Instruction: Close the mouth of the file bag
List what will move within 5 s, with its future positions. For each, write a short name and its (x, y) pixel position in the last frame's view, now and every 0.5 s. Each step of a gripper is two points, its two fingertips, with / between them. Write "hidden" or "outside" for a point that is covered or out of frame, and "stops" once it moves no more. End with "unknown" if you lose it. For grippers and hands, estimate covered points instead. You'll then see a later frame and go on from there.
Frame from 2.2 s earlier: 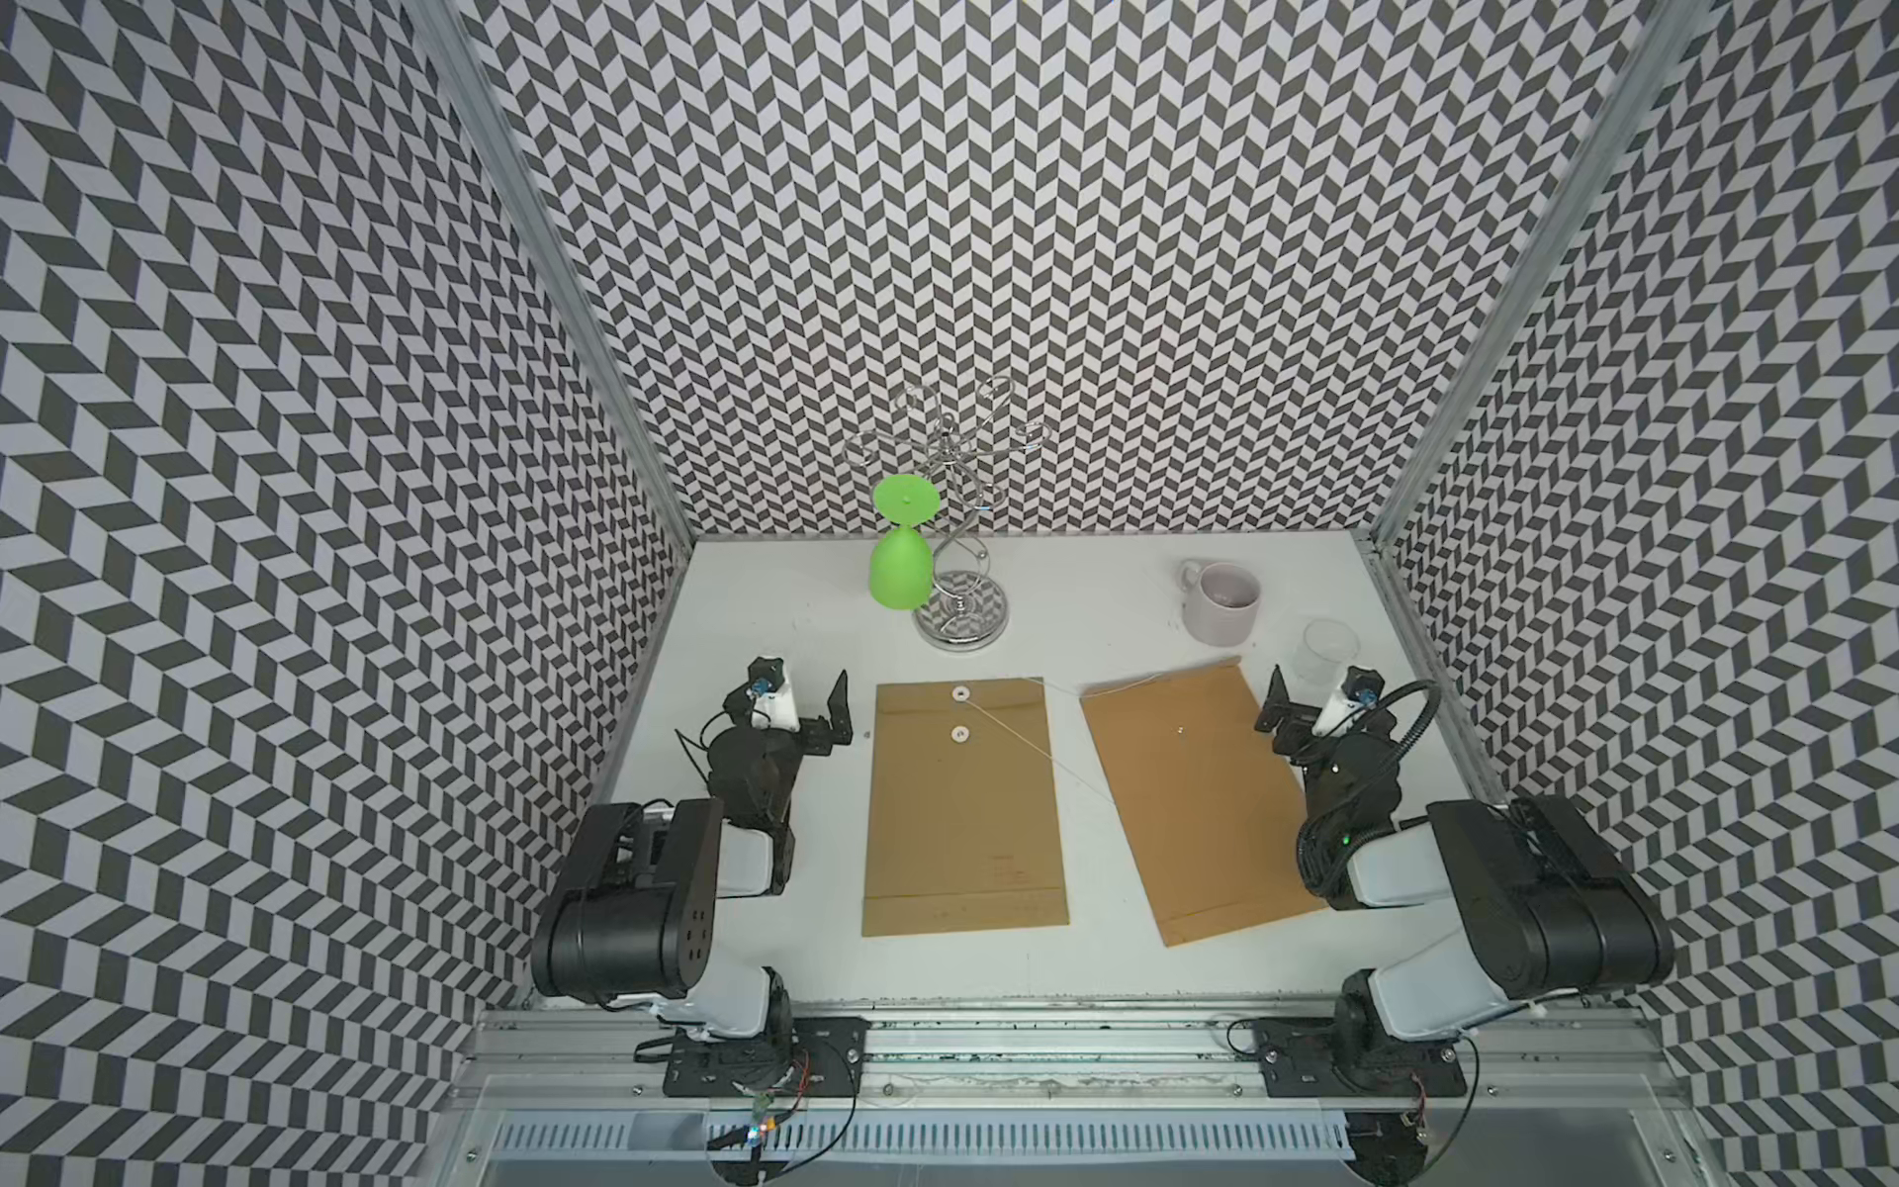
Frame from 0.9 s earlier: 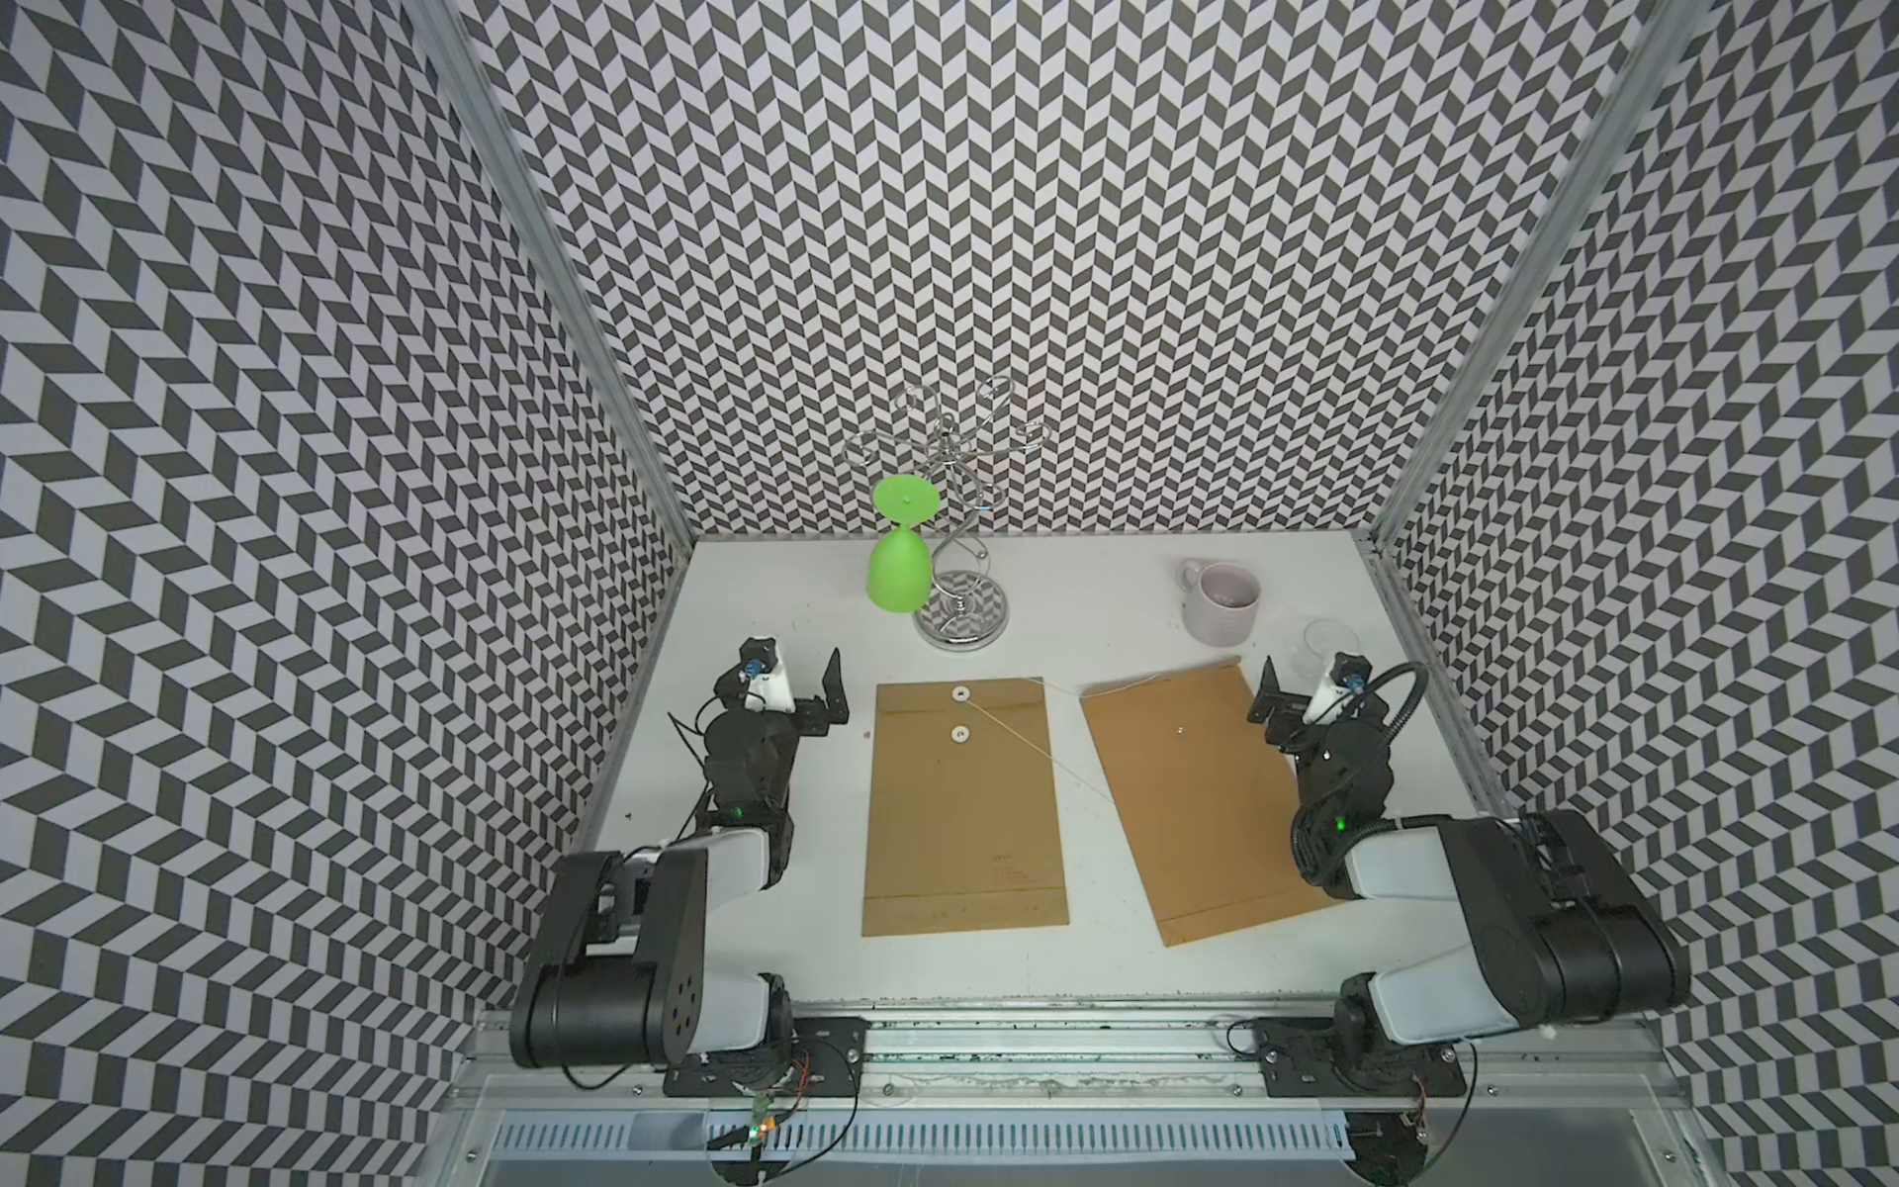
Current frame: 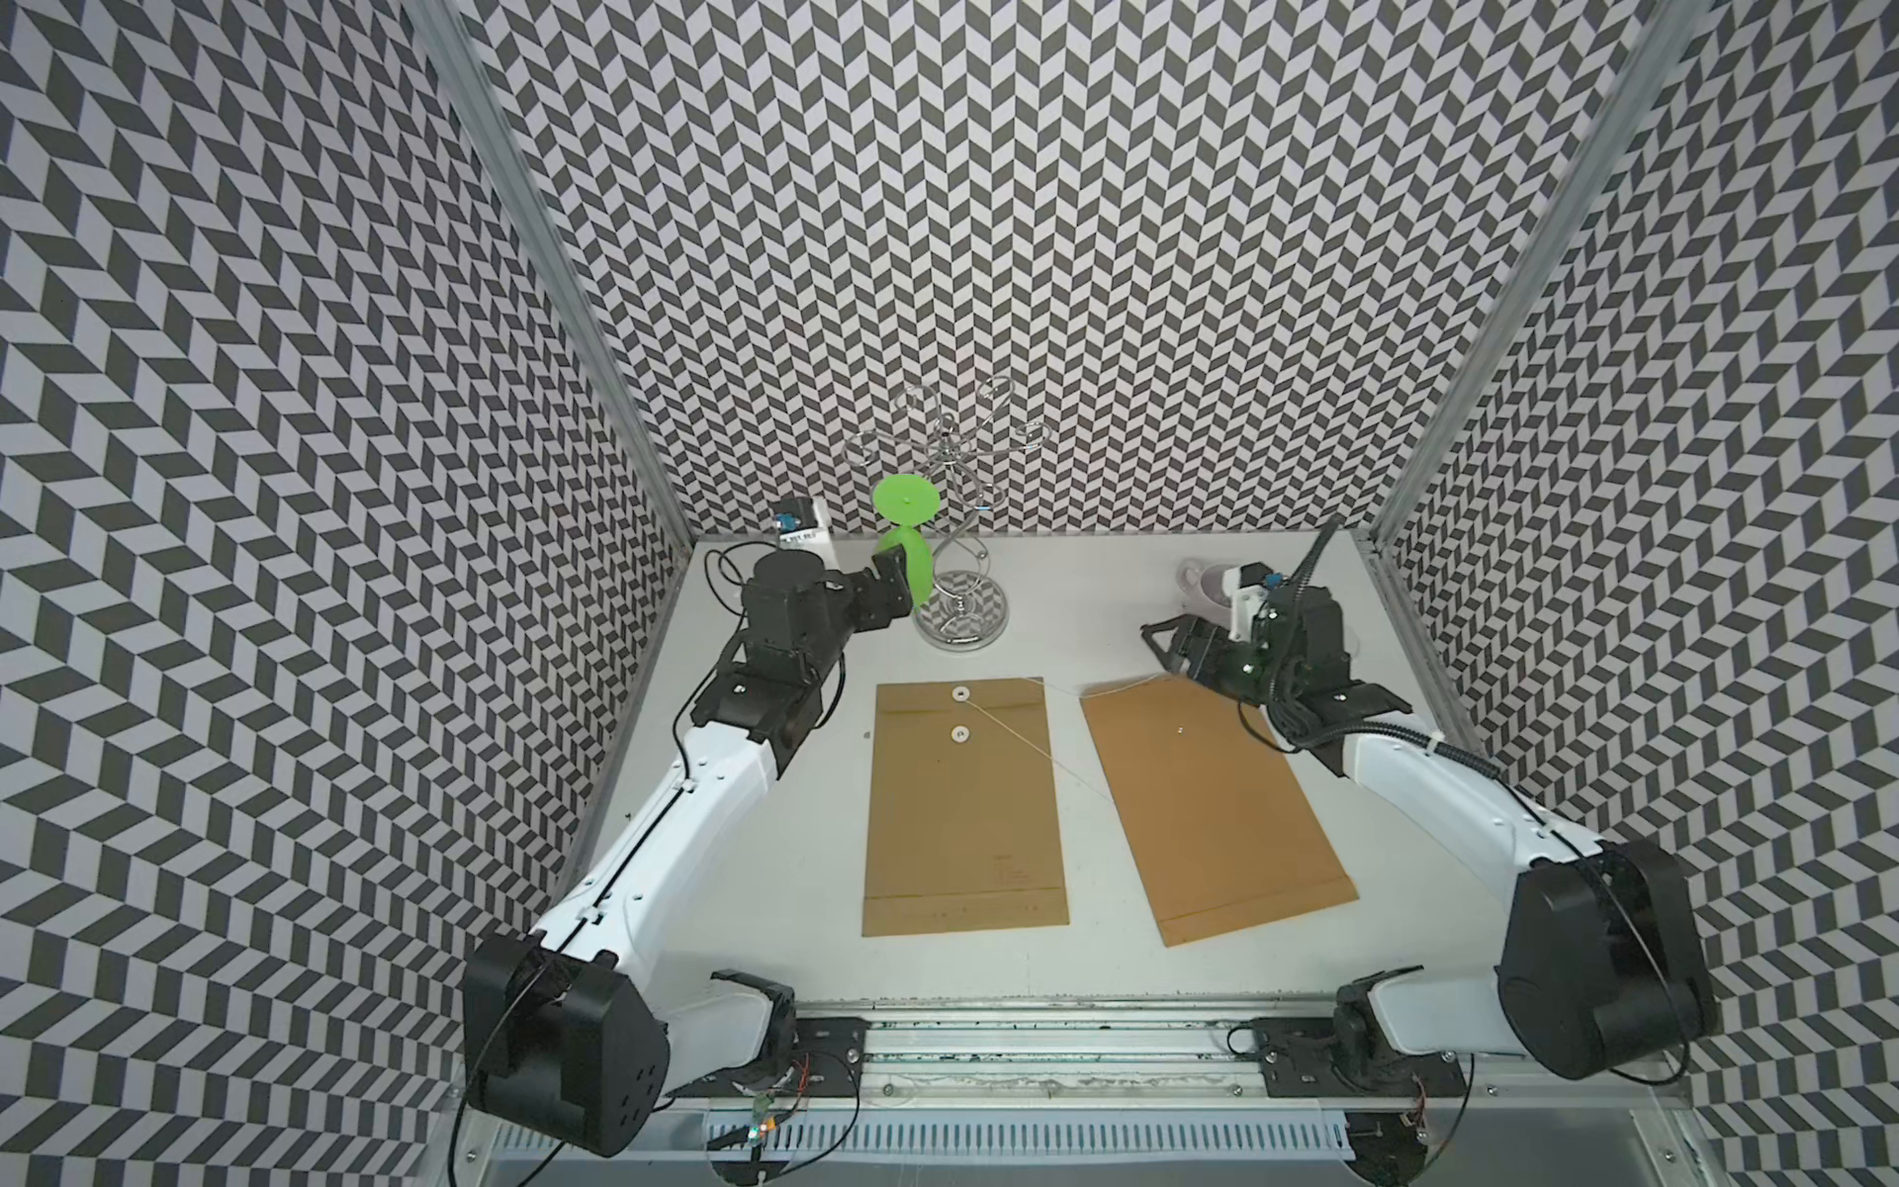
orange-brown file bag with string: (1214, 798) (1214, 798) (1214, 798) (1214, 798) (1214, 798) (1214, 798) (1214, 798) (1214, 798) (1214, 798) (1214, 798) (1208, 757)
robot's left gripper: (833, 566)/(902, 553) (905, 680)/(973, 670) (869, 708)/(933, 681) (806, 756)/(859, 710) (837, 773)/(891, 731) (918, 727)/(971, 714) (1009, 703)/(1062, 720) (1007, 695)/(1060, 712) (1002, 690)/(1053, 704) (1005, 690)/(1050, 701) (966, 651)/(1012, 652)
robot's right gripper: (1142, 634)/(1182, 653) (1059, 761)/(1097, 764) (1033, 756)/(1079, 773) (1033, 763)/(1086, 782) (1023, 786)/(1072, 806) (1166, 636)/(1212, 667) (1198, 639)/(1224, 679) (1195, 652)/(1210, 686) (1195, 668)/(1204, 693) (1197, 655)/(1201, 670) (1206, 630)/(1206, 633)

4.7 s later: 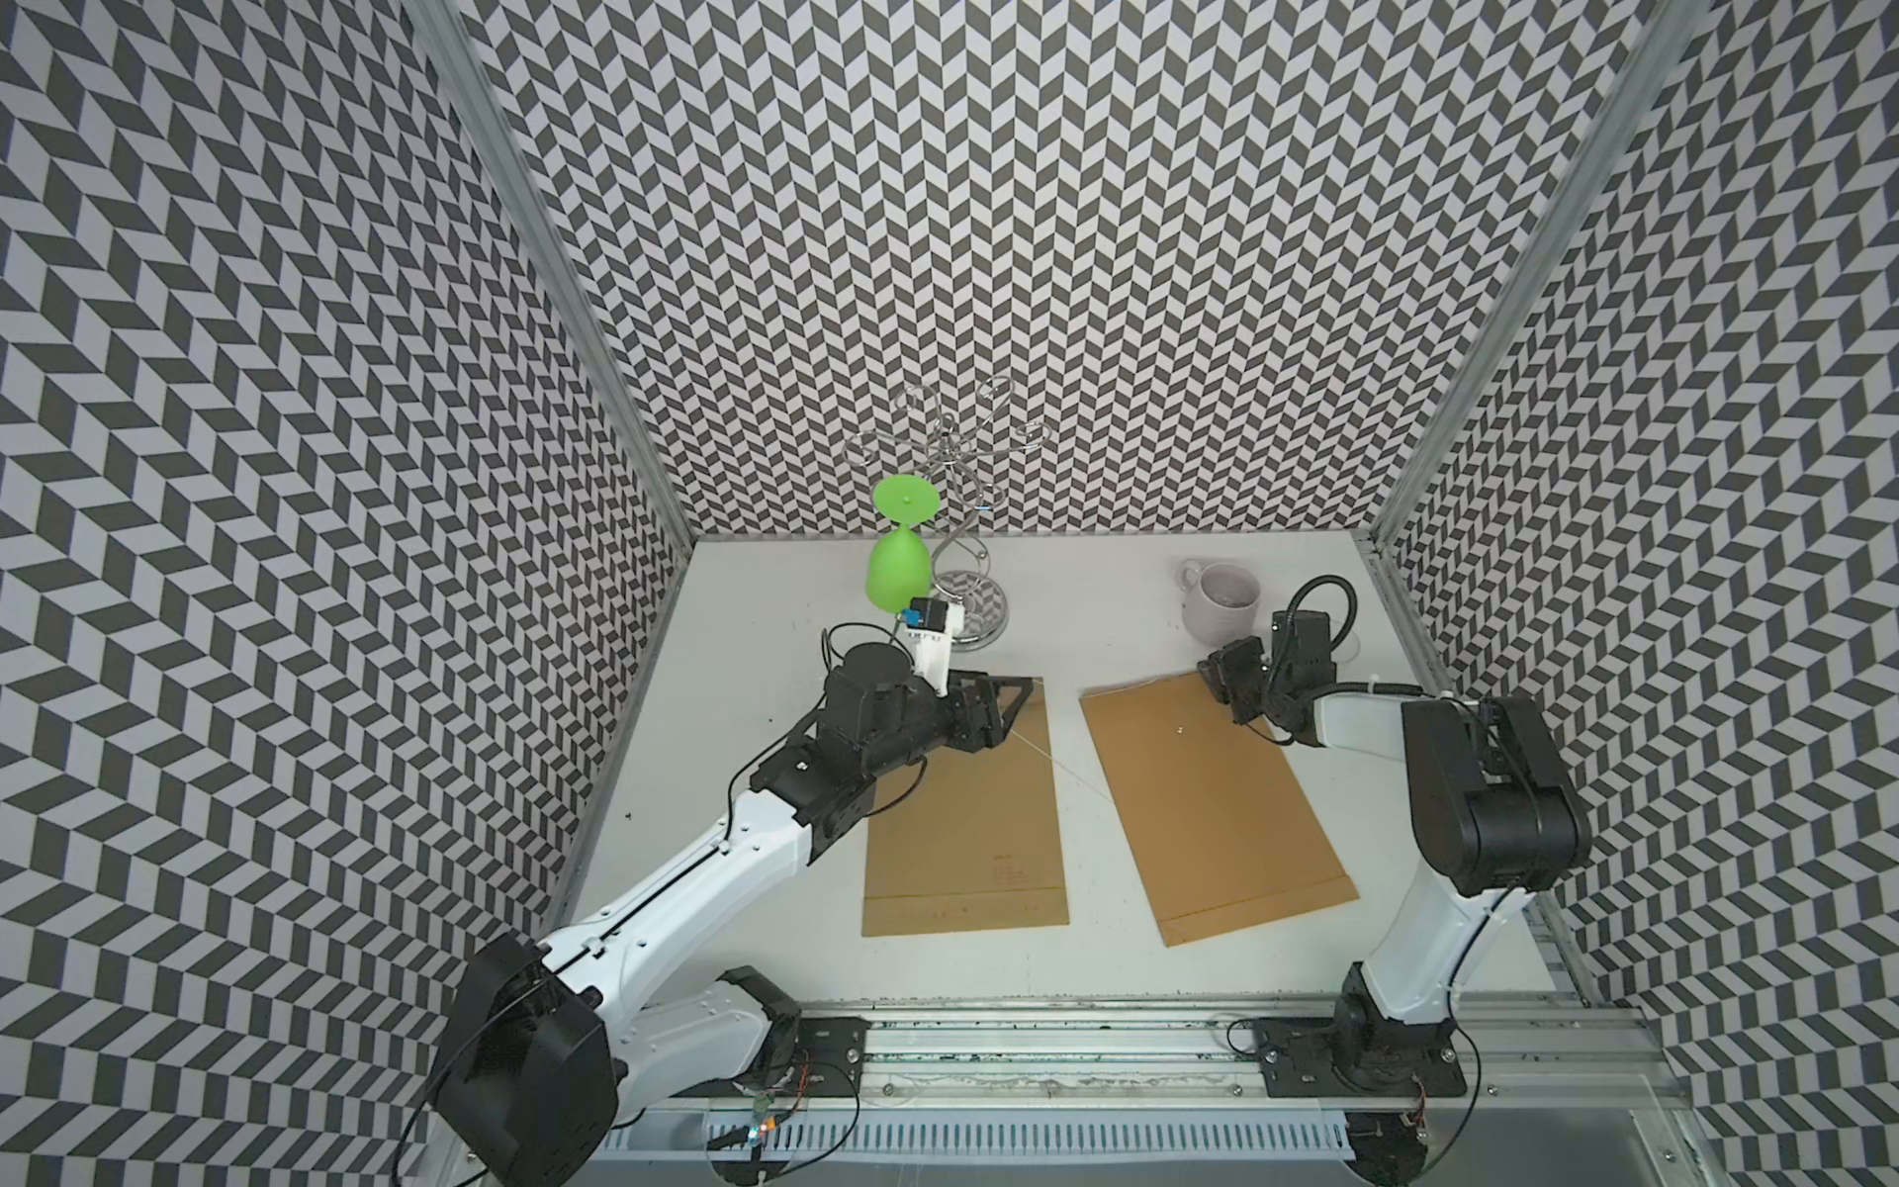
orange-brown file bag with string: (1214, 798) (1205, 730) (1181, 674) (1174, 671) (1168, 637) (1164, 626) (1175, 638) (1160, 620) (1184, 629) (1166, 632) (1166, 635)
robot's left gripper: (985, 677)/(1028, 683) (959, 620)/(1007, 620) (1037, 572)/(1069, 585) (1056, 619)/(1072, 632) (1011, 645)/(1041, 688) (1003, 637)/(1030, 675) (1021, 643)/(1046, 680) (1045, 658)/(1047, 661) (1141, 779)/(1141, 782) (1033, 684)/(1069, 745) (1070, 688)/(1104, 743)
robot's right gripper: (1198, 663)/(1199, 667) (1220, 585)/(1220, 587) (1221, 557)/(1221, 557) (1213, 560)/(1213, 560) (1217, 541)/(1217, 541) stops

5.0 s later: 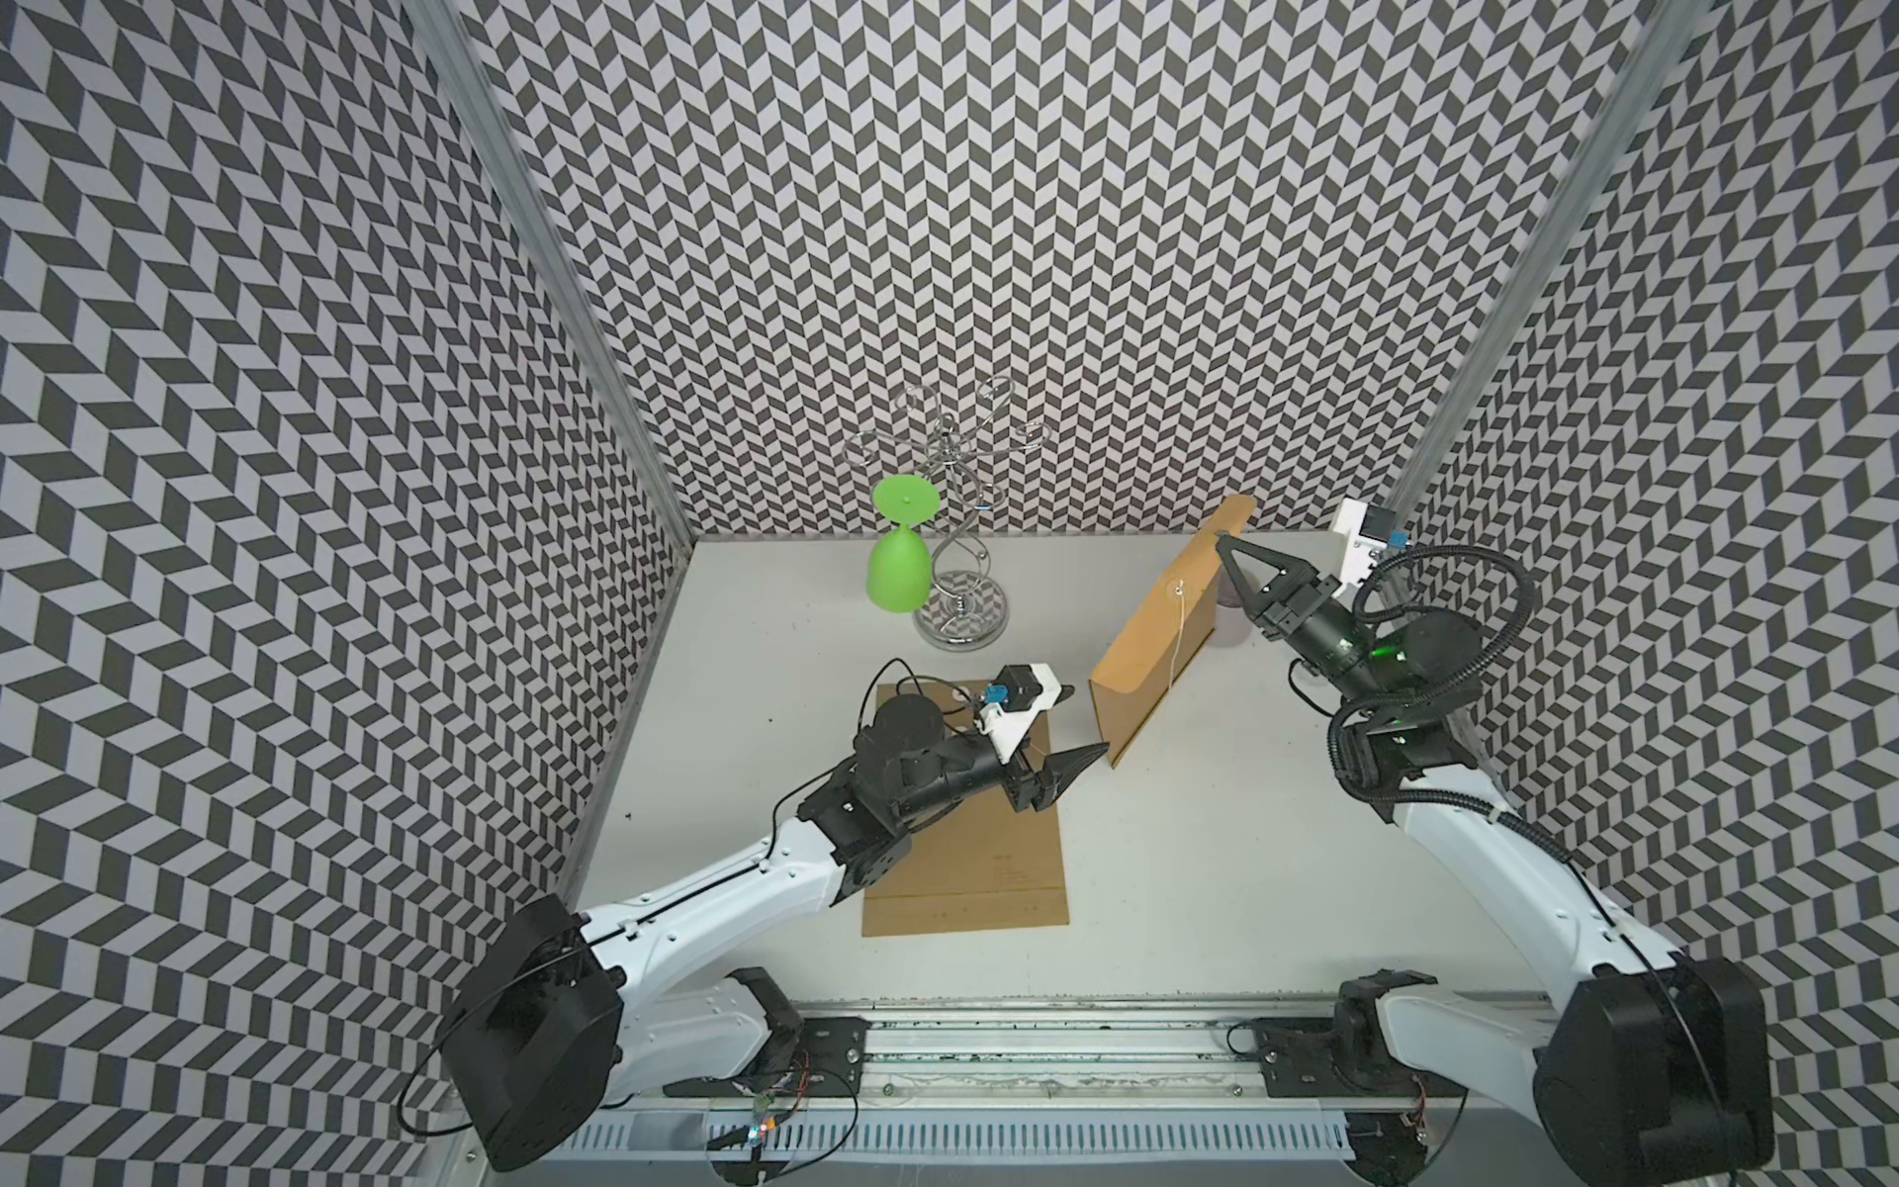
orange-brown file bag with string: (1166, 635) (1166, 632) (1170, 594) (1146, 614) (1126, 632) (1131, 608) (1136, 608) (1139, 638) (1132, 625) (1114, 650) (1110, 647)
robot's left gripper: (1070, 688)/(1104, 743) (1091, 669)/(1095, 674) (1050, 579)/(1052, 582) (1041, 591)/(1043, 594) (1034, 567)/(1036, 570) (1032, 554)/(1034, 557) (1031, 544)/(1033, 547) (989, 529)/(1019, 564) (966, 511)/(1006, 554) (1026, 531)/(1037, 556) (1025, 532)/(1026, 534)
robot's right gripper: (1220, 540)/(1220, 541) (1221, 539)/(1221, 539) (1274, 485)/(1287, 501) (1266, 474)/(1304, 456) (1234, 560)/(1255, 535) (1245, 541)/(1251, 517) (1238, 548)/(1238, 535) (1240, 532)/(1240, 531) (1222, 531)/(1222, 530) (1204, 549)/(1204, 548) (1210, 547)/(1204, 534)

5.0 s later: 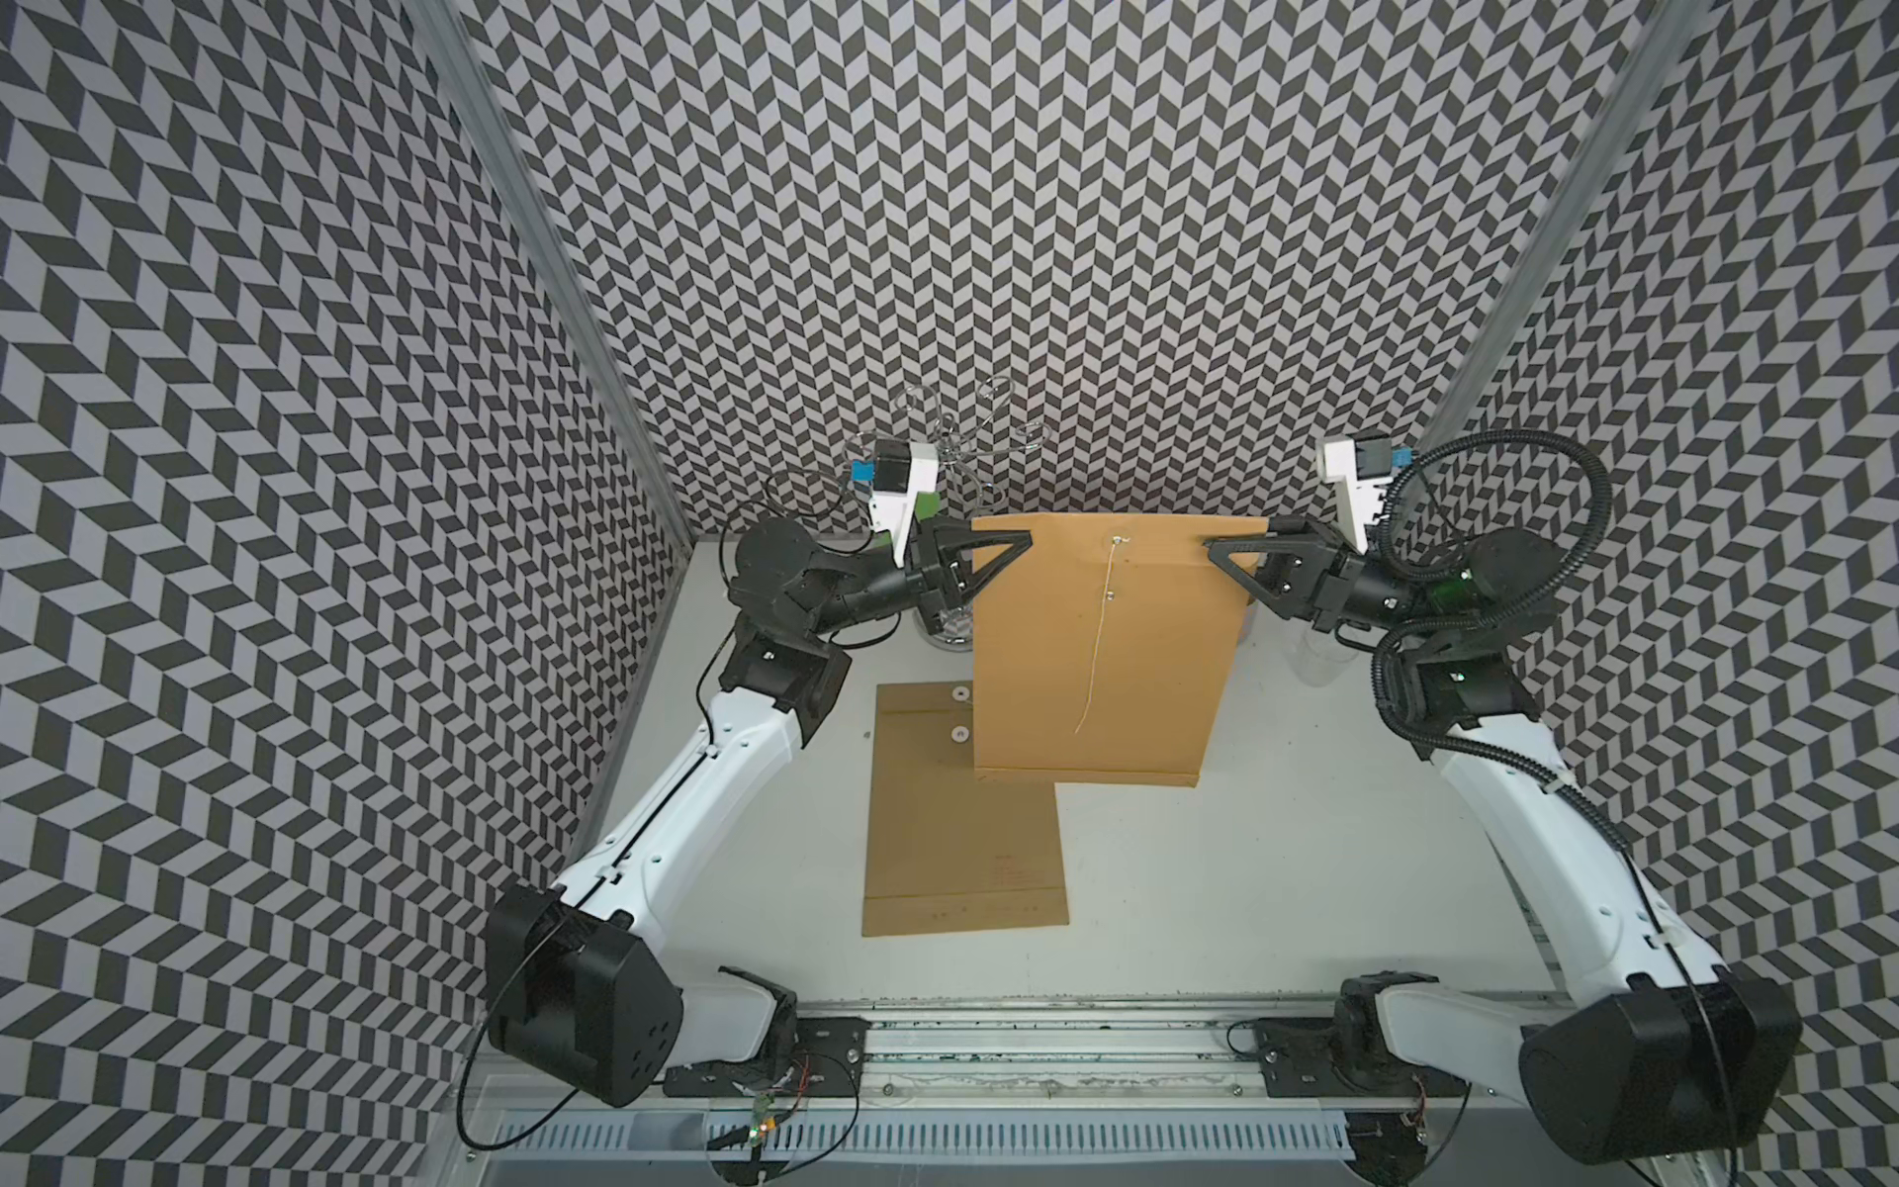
orange-brown file bag with string: (1110, 647) (1039, 558) (1068, 528) (1092, 532) (1117, 525) (1128, 518) (1126, 521) (1119, 533) (1109, 551) (1104, 567) (1099, 570)
robot's left gripper: (1025, 532)/(1026, 534) (982, 471)/(983, 472) (1008, 435)/(1010, 435) (1040, 435)/(1042, 436) (1062, 435)/(1064, 437) (1083, 442)/(1085, 444) (1074, 428)/(1076, 429) (1073, 439)/(1076, 441) (1060, 451)/(1062, 452) (1062, 465)/(1065, 466) (1049, 467)/(1051, 468)
robot's right gripper: (1210, 547)/(1204, 534) (1174, 557)/(1182, 553) (1112, 628)/(1129, 621) (1115, 604)/(1137, 596) (1110, 605)/(1133, 597) (1120, 584)/(1141, 576) (1121, 585)/(1124, 584) (1070, 591)/(1072, 590) (1013, 661)/(1015, 659) (1008, 673)/(1010, 671) (1041, 659)/(1043, 657)

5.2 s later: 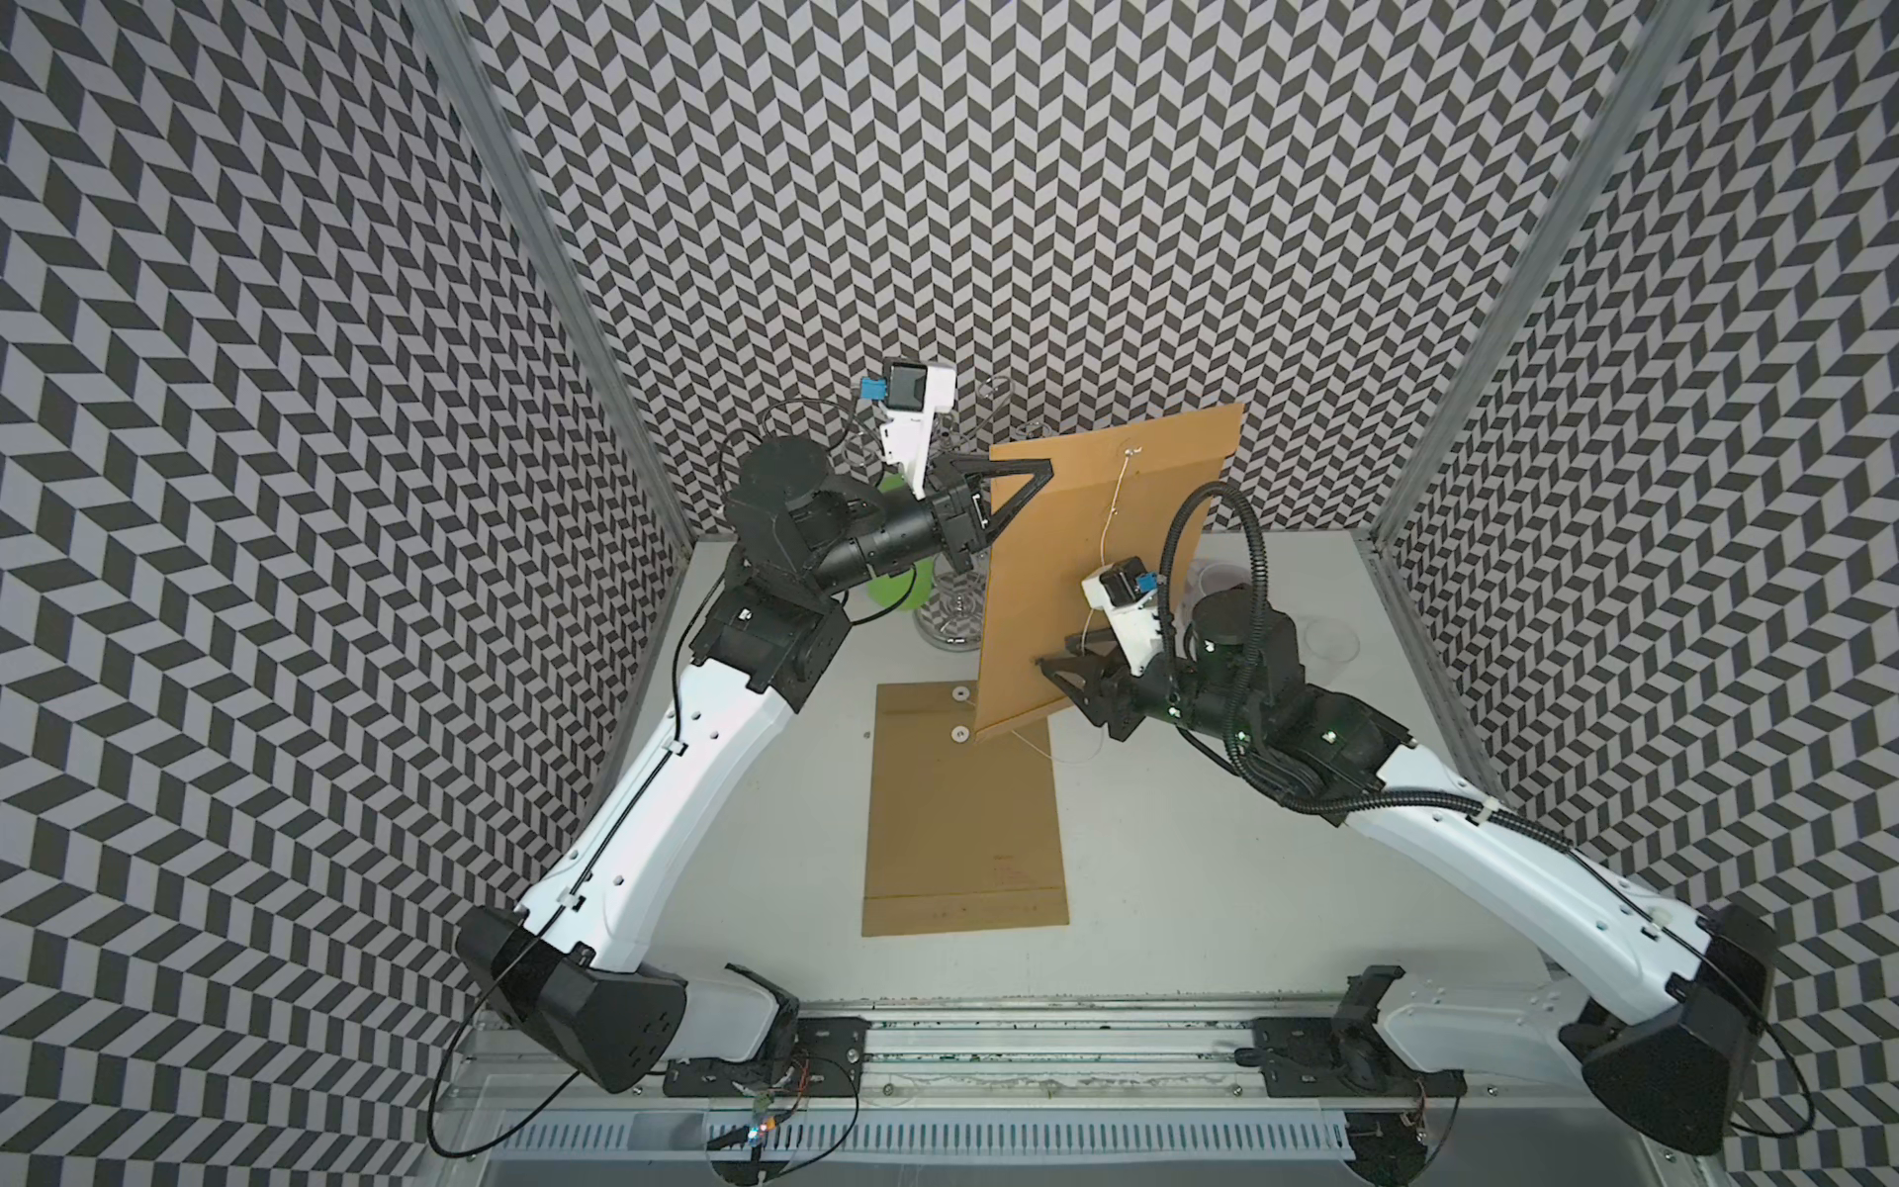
orange-brown file bag with string: (1095, 564) (1024, 499) (1018, 478) (1012, 504) (1056, 558) (1062, 516) (1054, 532) (1047, 526) (1015, 481) (1031, 470) (1047, 459)
robot's left gripper: (1046, 465)/(1047, 466) (981, 412)/(983, 413) (944, 363)/(946, 365) (968, 410)/(969, 411) (992, 436)/(993, 438) (946, 428)/(953, 447) (995, 471)/(996, 486) (991, 479)/(992, 481) (940, 427)/(940, 427) (972, 422)/(973, 422) (999, 417)/(999, 418)
robot's right gripper: (1041, 668)/(1065, 646) (1112, 647)/(1153, 602) (1158, 602)/(1203, 574) (1196, 500)/(1237, 470) (1162, 524)/(1168, 501) (1165, 495)/(1165, 493) (1162, 493)/(1162, 492) (1163, 498)/(1160, 489) (1152, 517)/(1172, 502) (1054, 573)/(1076, 560) (1053, 554)/(1073, 542)

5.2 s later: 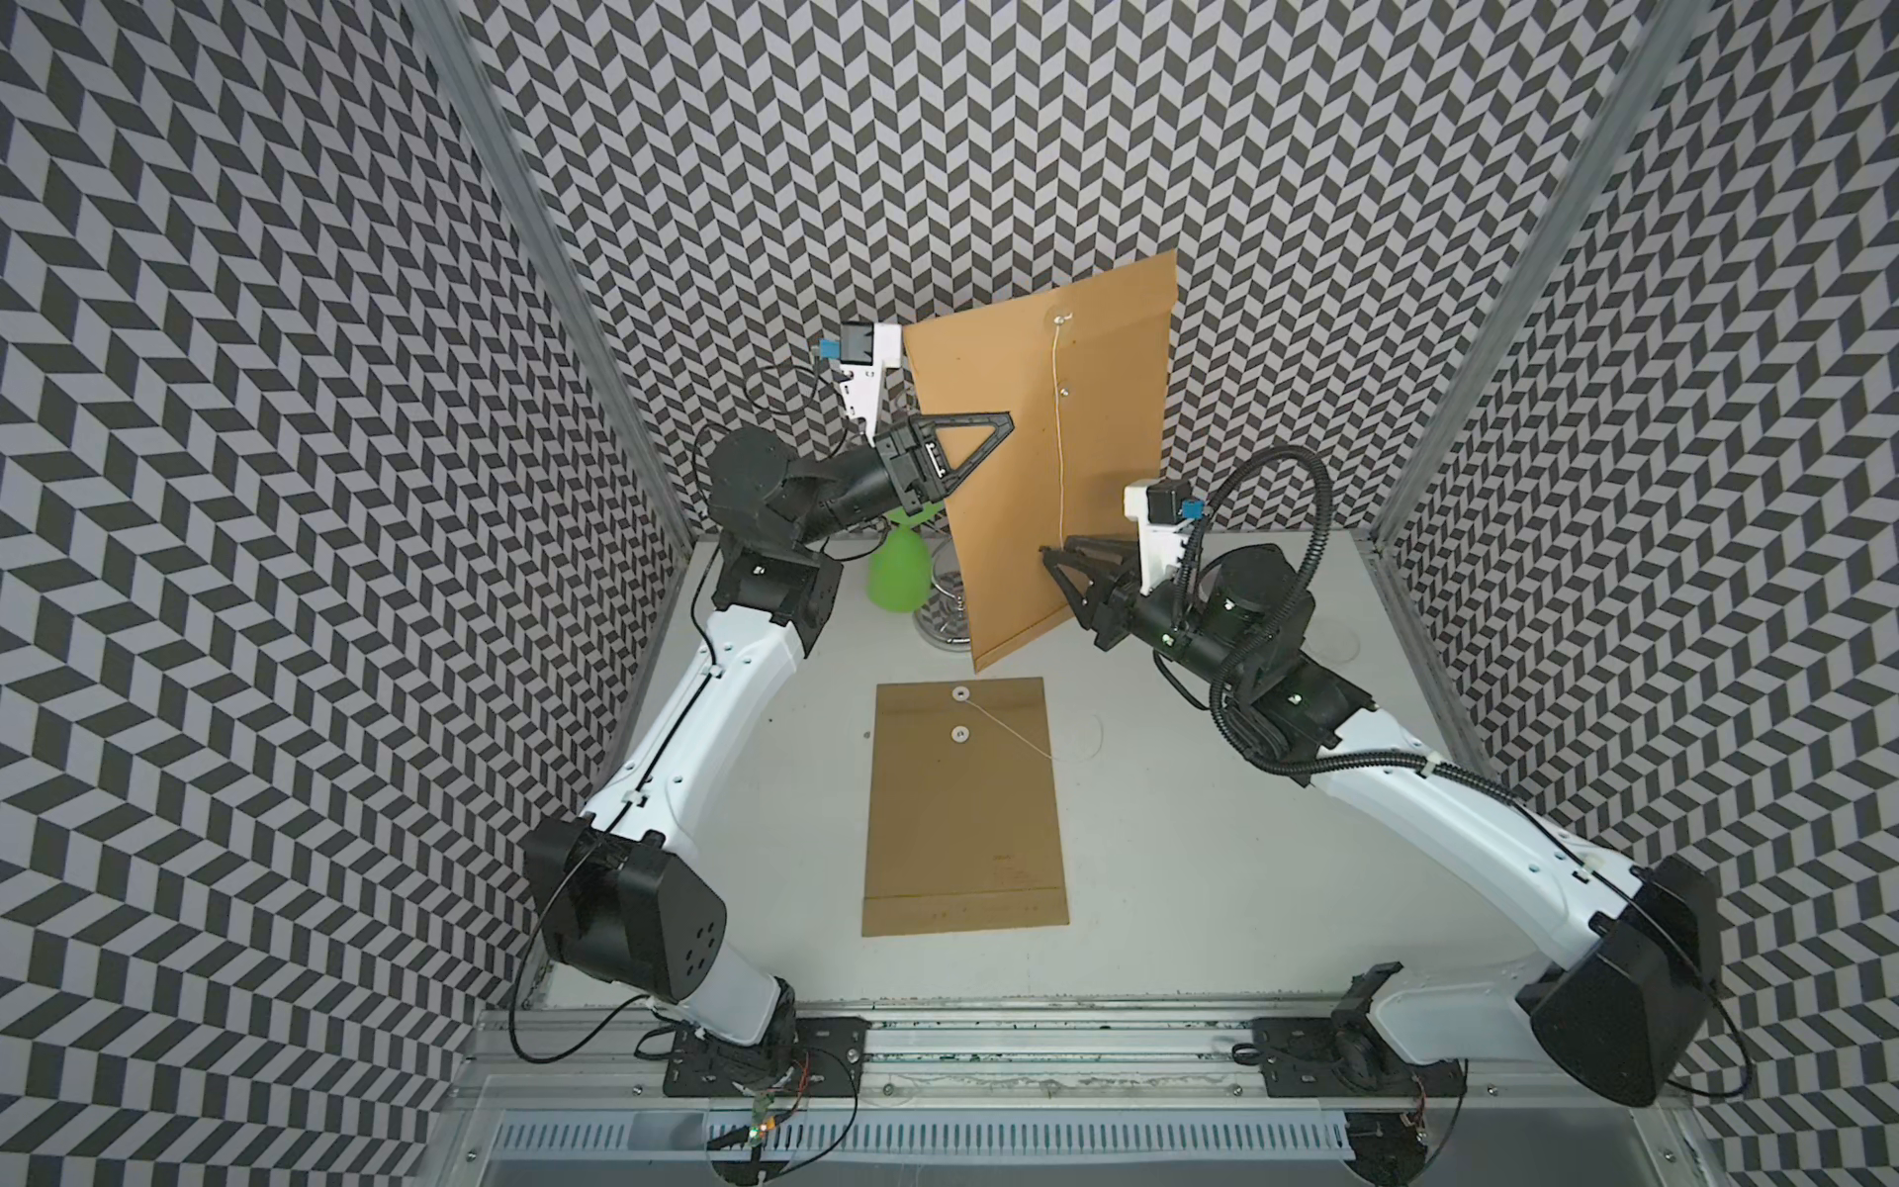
orange-brown file bag with string: (1053, 454) (1059, 457) (1064, 460) (1068, 462) (1068, 455) (1068, 454) (1071, 456) (1071, 471) (1071, 491) (1072, 509) (1074, 510)
robot's left gripper: (1008, 420)/(1009, 420) (1025, 427)/(1026, 428) (1044, 432)/(1045, 433) (1021, 422)/(1022, 422) (1021, 420)/(1022, 420) (1021, 415)/(1021, 416) (1021, 416)/(1021, 416) (1019, 417)/(1019, 417) (1018, 439)/(1019, 440) (1021, 456)/(1022, 456) (1024, 465)/(1025, 466)
robot's right gripper: (1045, 555)/(1065, 544) (1044, 549)/(1062, 540) (1048, 539)/(1062, 532) (1062, 560)/(1080, 549) (1055, 563)/(1071, 553) (1058, 561)/(1073, 553) (1065, 558)/(1072, 553) (1065, 563)/(1067, 561) (1038, 586)/(1040, 584) (993, 624)/(995, 622) (1020, 608)/(1022, 606)

